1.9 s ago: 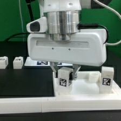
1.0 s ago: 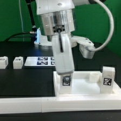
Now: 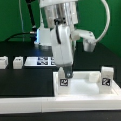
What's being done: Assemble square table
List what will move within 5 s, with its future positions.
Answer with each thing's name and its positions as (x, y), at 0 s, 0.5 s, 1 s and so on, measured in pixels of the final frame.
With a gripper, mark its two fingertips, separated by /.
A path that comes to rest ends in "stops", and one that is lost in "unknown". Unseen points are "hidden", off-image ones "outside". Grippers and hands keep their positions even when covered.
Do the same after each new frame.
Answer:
white square tabletop: (83, 87) (83, 87) (83, 87) (83, 87) (83, 87) (83, 87) (83, 87) (83, 87) (84, 86) (83, 86) (72, 84)
white tagged table leg: (64, 82) (64, 82) (64, 82) (64, 82) (64, 82) (64, 82) (64, 82) (65, 82) (65, 82) (65, 82) (55, 79)
white tagged table leg: (106, 81) (106, 81) (106, 81) (106, 81) (106, 81) (106, 81) (106, 81) (106, 81) (107, 81) (107, 81) (95, 78)
gripper: (71, 67)/(70, 76) (70, 65)/(72, 72) (68, 64)/(76, 70) (62, 64)/(78, 66) (56, 66)/(79, 66) (50, 66)/(74, 64) (47, 86)/(68, 86) (49, 88)/(66, 88) (54, 88)/(56, 88) (54, 88)/(56, 88) (43, 85)/(45, 85)

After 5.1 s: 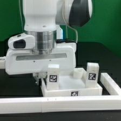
white square tabletop: (69, 83) (64, 81) (57, 80) (56, 78) (68, 78) (61, 80) (52, 81) (48, 84) (57, 85) (62, 86) (75, 83)
white tagged table leg: (53, 78) (56, 77) (63, 75) (75, 71) (90, 69) hidden hidden (73, 69) (72, 68) (75, 69) (87, 67)
white tagged table leg: (92, 77) (87, 72) (80, 67) (74, 64) hidden (63, 63) (51, 64) (41, 65) (38, 66) (41, 68) (54, 66)
gripper: (40, 85)/(42, 85) (38, 86)/(39, 85) (39, 87)/(41, 86) (48, 87)/(48, 87) (76, 87)/(76, 86) (74, 89)/(73, 88) (71, 90)/(69, 89) (76, 89)/(74, 89) (84, 88)/(83, 88) (84, 88)/(82, 88) (102, 86)/(100, 86)

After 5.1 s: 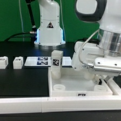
white square tabletop: (78, 83) (77, 85) (77, 87) (76, 87) (74, 86) stops
white tagged table leg: (90, 67) (90, 68) (90, 69) (89, 69) stops
white tagged table leg: (57, 65) (57, 67) (56, 69) (55, 69) stops
gripper: (102, 86)/(101, 86) (101, 88)/(98, 88) (102, 89)/(82, 87) (102, 90)/(81, 87) (95, 62)/(72, 57) (59, 48)/(35, 40) (53, 55)/(35, 49) (49, 54)/(40, 47) (46, 54)/(44, 47) (33, 51)/(33, 45) (12, 50)/(24, 45)

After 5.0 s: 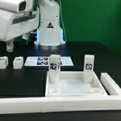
gripper: (12, 50)/(24, 45) (9, 51)/(26, 48) (3, 52)/(23, 51) (6, 54)/(25, 53) (8, 56)/(26, 55) (7, 60)/(25, 59) (10, 61)/(27, 59) (12, 61)/(28, 60) (12, 61)/(28, 59) (12, 63)/(28, 61) (17, 63)/(26, 62)

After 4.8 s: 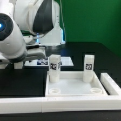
white tagged table leg: (19, 63) (20, 60) (22, 58) (22, 57) (21, 54) (18, 46) (20, 38) (27, 37) (32, 39) (65, 44) (74, 47)
gripper: (13, 63)/(29, 61) (18, 63)/(25, 62) (17, 58)/(24, 56) (17, 58)/(24, 56) (17, 58)/(24, 56) (12, 42)/(21, 40) (13, 42)/(22, 40) (27, 34)/(39, 33) (20, 36)/(32, 36) (64, 41)/(75, 41) (69, 43)/(80, 43)

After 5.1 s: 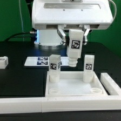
white square tabletop: (74, 86) (74, 86) (74, 86) (74, 86) (74, 86) (74, 86) (75, 86) (78, 86) stops
white tagged table leg: (75, 47) (84, 61) (88, 63) (92, 65) (95, 71) (97, 76) (99, 79) (102, 80) stops
gripper: (69, 43)/(80, 43) (78, 58)/(88, 57) (85, 58)/(95, 57) (86, 60)/(96, 59) (90, 71)/(100, 70) (92, 73)/(102, 71) (92, 78)/(102, 76) (96, 78)/(106, 77) (90, 80)/(112, 76) (91, 80)/(113, 75) (95, 68)/(118, 63)

